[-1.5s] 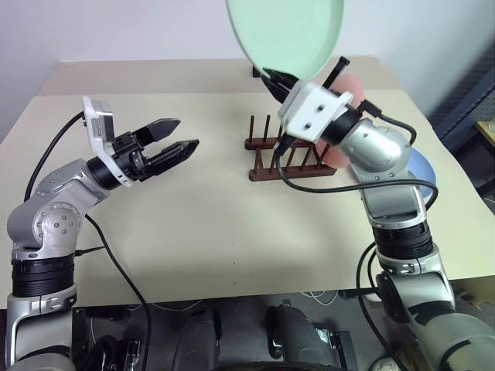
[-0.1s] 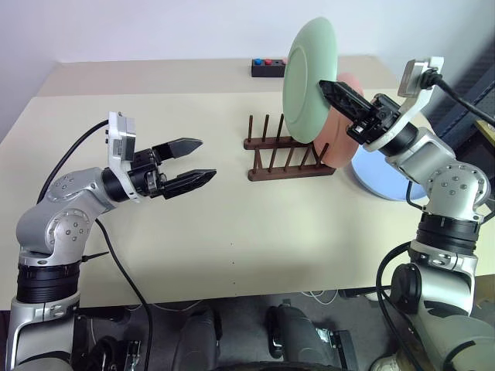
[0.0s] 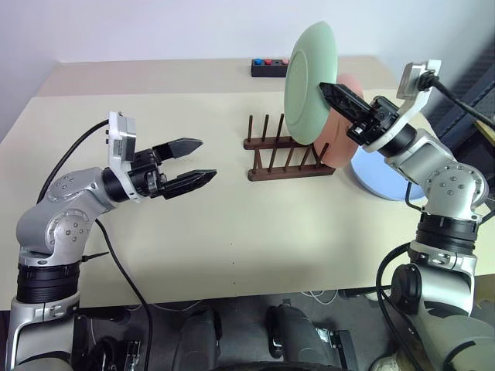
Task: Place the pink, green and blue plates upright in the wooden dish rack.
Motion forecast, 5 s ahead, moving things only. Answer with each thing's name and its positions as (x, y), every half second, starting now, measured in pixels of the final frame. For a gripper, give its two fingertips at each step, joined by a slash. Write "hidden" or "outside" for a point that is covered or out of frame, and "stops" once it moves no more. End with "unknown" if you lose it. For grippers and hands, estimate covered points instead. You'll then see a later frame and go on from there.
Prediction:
green plate: (311, 83) (310, 95) (309, 106) (307, 115) (305, 120) stops
pink plate: (340, 121) (342, 121) (344, 121) (346, 121) (348, 121) (352, 122) (357, 124) stops
left gripper: (203, 142)/(217, 171) (203, 143)/(217, 173) (203, 144)/(217, 176) (203, 145)/(217, 177) (204, 146)/(218, 178) (205, 146)/(219, 179) (206, 145)/(220, 178) (208, 145)/(222, 179) (211, 146)/(224, 180) (214, 147)/(226, 182) (220, 150)/(228, 185)
right gripper: (319, 84)/(324, 83) (318, 94)/(323, 94) (316, 104)/(321, 104) (314, 113)/(319, 112) (311, 118)/(321, 117) (312, 107)/(326, 105) (332, 73)/(345, 70) (366, 75)/(387, 65) (381, 135)/(411, 114) (374, 182)/(401, 164) (367, 194)/(391, 178)

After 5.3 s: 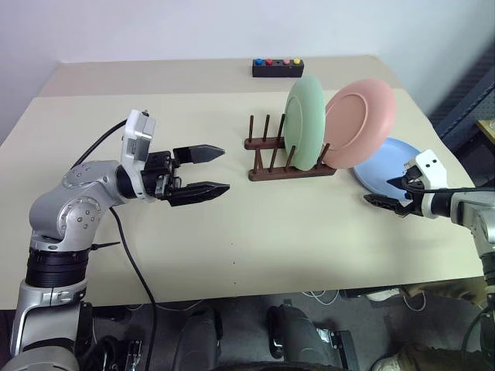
green plate: (304, 123) (304, 123) (304, 123) (304, 123) (304, 123) (304, 123) (304, 123) (304, 123) (304, 123) (307, 122) (314, 123)
blue plate: (394, 169) (402, 165) (419, 167) (447, 112) (428, 68) (391, 32) (349, 9) (301, 42) (275, 75) (275, 90) (271, 113)
left gripper: (225, 151)/(230, 186) (230, 155)/(235, 190) (230, 154)/(236, 190) (228, 151)/(235, 187) (218, 147)/(229, 181) (203, 141)/(219, 172) (191, 138)/(210, 167) (191, 142)/(209, 172) (191, 146)/(209, 177) stops
right gripper: (363, 196)/(386, 181) (375, 193)/(381, 189) (391, 180)/(397, 175) (427, 108)/(431, 104) (427, 60)/(431, 58) (412, 27)/(417, 26) (386, 0)/(391, 0) (331, 18)/(336, 17) (289, 62)/(294, 60) (286, 79)/(291, 77) (277, 101)/(282, 100)

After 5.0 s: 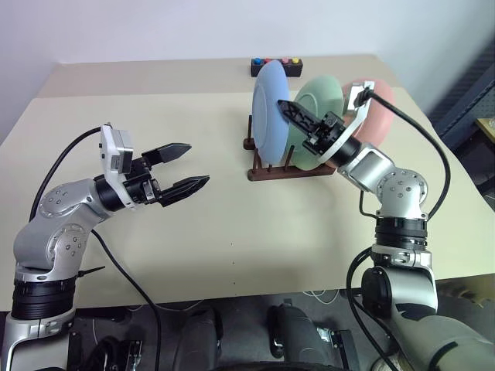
green plate: (314, 123) (317, 127) (318, 128) (318, 128) (318, 128) (318, 128) (316, 127) (306, 122) stops
blue plate: (271, 113) (267, 121) stops
left gripper: (191, 145)/(210, 177) (192, 146)/(210, 177) (197, 149)/(214, 180) (206, 159)/(221, 189) (214, 169)/(227, 198) (214, 169)/(227, 197) (213, 168)/(227, 197) stops
right gripper: (277, 101)/(282, 100) (274, 103)/(282, 102) (292, 100)/(300, 99) (327, 114)/(333, 110) (361, 127)/(365, 121) (346, 148)/(349, 145) (334, 153)/(337, 149) (323, 141)/(326, 136) (343, 111)/(346, 107) (401, 95)/(405, 91) (399, 107)/(403, 103)

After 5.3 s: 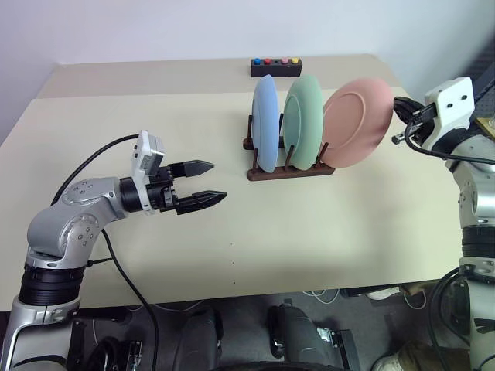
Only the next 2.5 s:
pink plate: (357, 124) (357, 124) (357, 124) (354, 122) (346, 121) (340, 120)
right gripper: (391, 102)/(395, 97) (391, 104)/(395, 99) (391, 105)/(396, 101) (387, 104)/(392, 100) (394, 93)/(398, 89) (392, 88)/(397, 84)

